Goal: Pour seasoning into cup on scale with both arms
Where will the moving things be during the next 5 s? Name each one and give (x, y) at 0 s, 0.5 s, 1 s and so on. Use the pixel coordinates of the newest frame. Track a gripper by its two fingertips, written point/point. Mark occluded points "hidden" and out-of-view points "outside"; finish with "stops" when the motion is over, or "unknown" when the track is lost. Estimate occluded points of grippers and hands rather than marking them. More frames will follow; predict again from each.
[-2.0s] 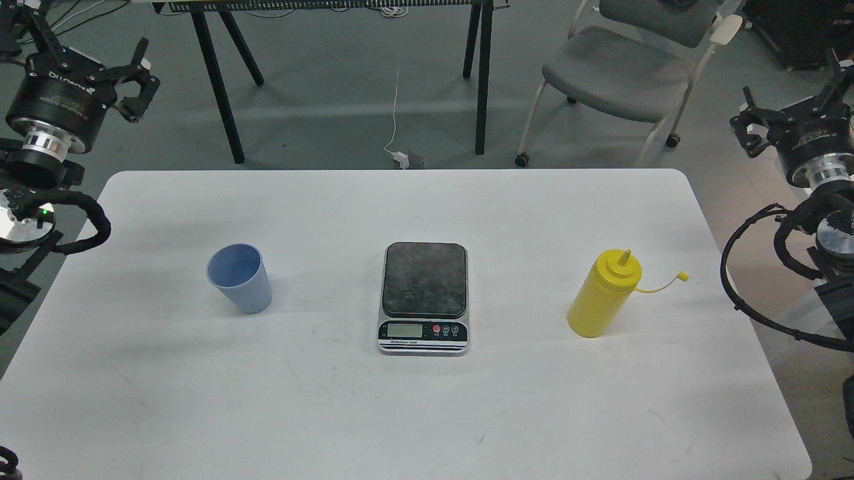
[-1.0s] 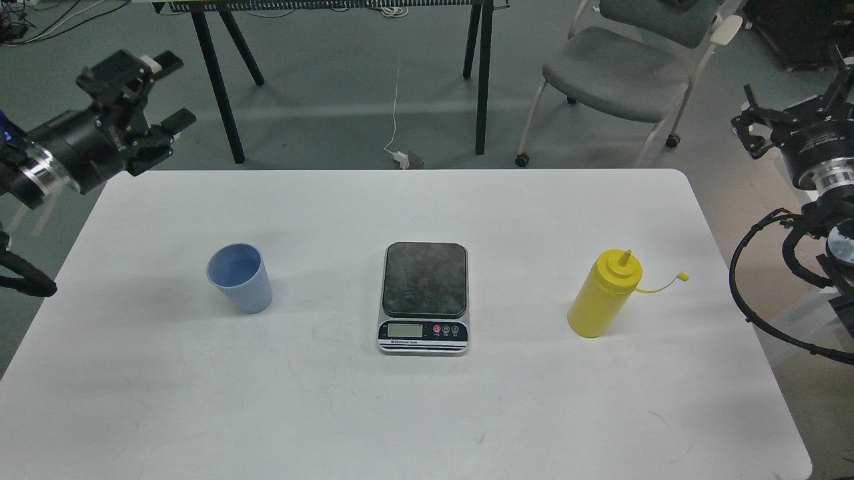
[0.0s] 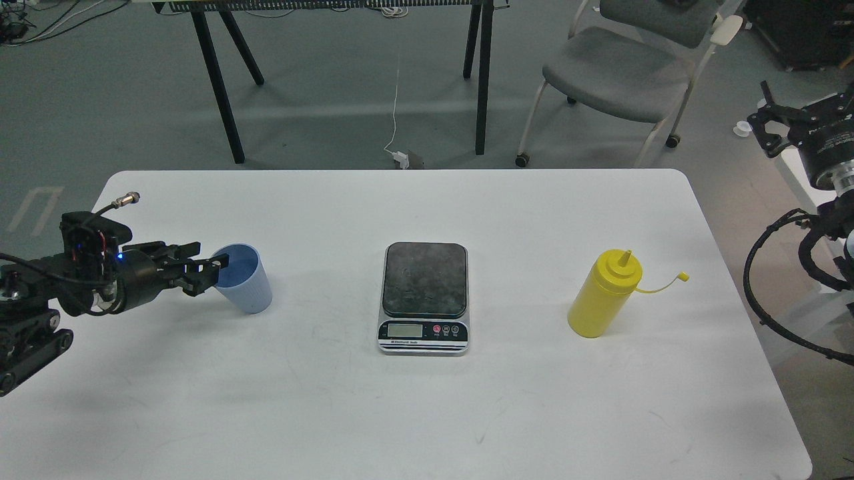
blue plastic cup: (240, 279) (242, 268) (365, 204) (429, 266) (420, 259) stops
yellow squeeze bottle: (603, 293) (603, 293) (603, 293) (603, 293) (603, 293) (603, 293) (603, 293) (603, 293) (603, 293) (612, 278) (662, 168)
robot's left gripper: (225, 265)/(207, 256) (226, 254)/(226, 254) (350, 188)/(350, 188) (421, 248)/(419, 246) (419, 251)/(403, 233) (449, 195)/(413, 180) outside/(366, 30) outside/(305, 18) outside/(304, 19) outside/(304, 19) outside/(266, 4)
robot's right gripper: (852, 45)/(770, 80) outside/(773, 83) outside/(812, 85) outside/(837, 91) outside/(835, 100) outside/(826, 140) (808, 288)/(735, 302) (692, 310)/(631, 324) (640, 297)/(585, 314) (621, 263)/(595, 271) (672, 133)/(645, 147)

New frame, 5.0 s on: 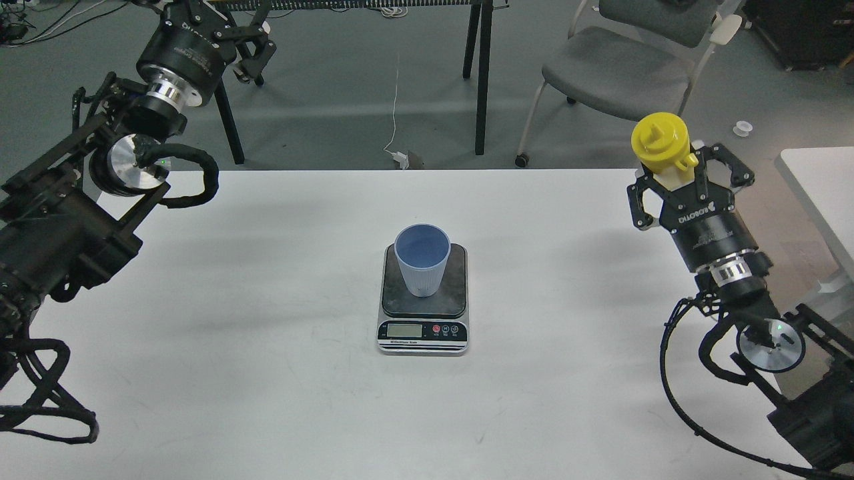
yellow squeeze bottle: (667, 157) (580, 156) (492, 155) (426, 162) (502, 172) (579, 181) (622, 219) (595, 248) (597, 264) (604, 267) (604, 267)
robot's left gripper: outside/(261, 6) (149, 30)/(218, 70) (139, 42)/(207, 81) (149, 39)/(215, 78) (146, 32)/(213, 73) (152, 22)/(221, 63) (153, 27)/(220, 69) (160, 30)/(226, 72) (166, 31)/(232, 73) (168, 28)/(233, 70) (156, 32)/(223, 73)
robot's right gripper: (671, 112)/(644, 129) (517, 60)/(522, 75) (419, 153)/(434, 146) (410, 189)/(424, 180) (456, 94)/(466, 105) (634, 86)/(616, 109) (627, 202)/(604, 212) (601, 231)/(575, 241) (628, 245)/(573, 259) (669, 299)/(612, 314) outside/(790, 196)

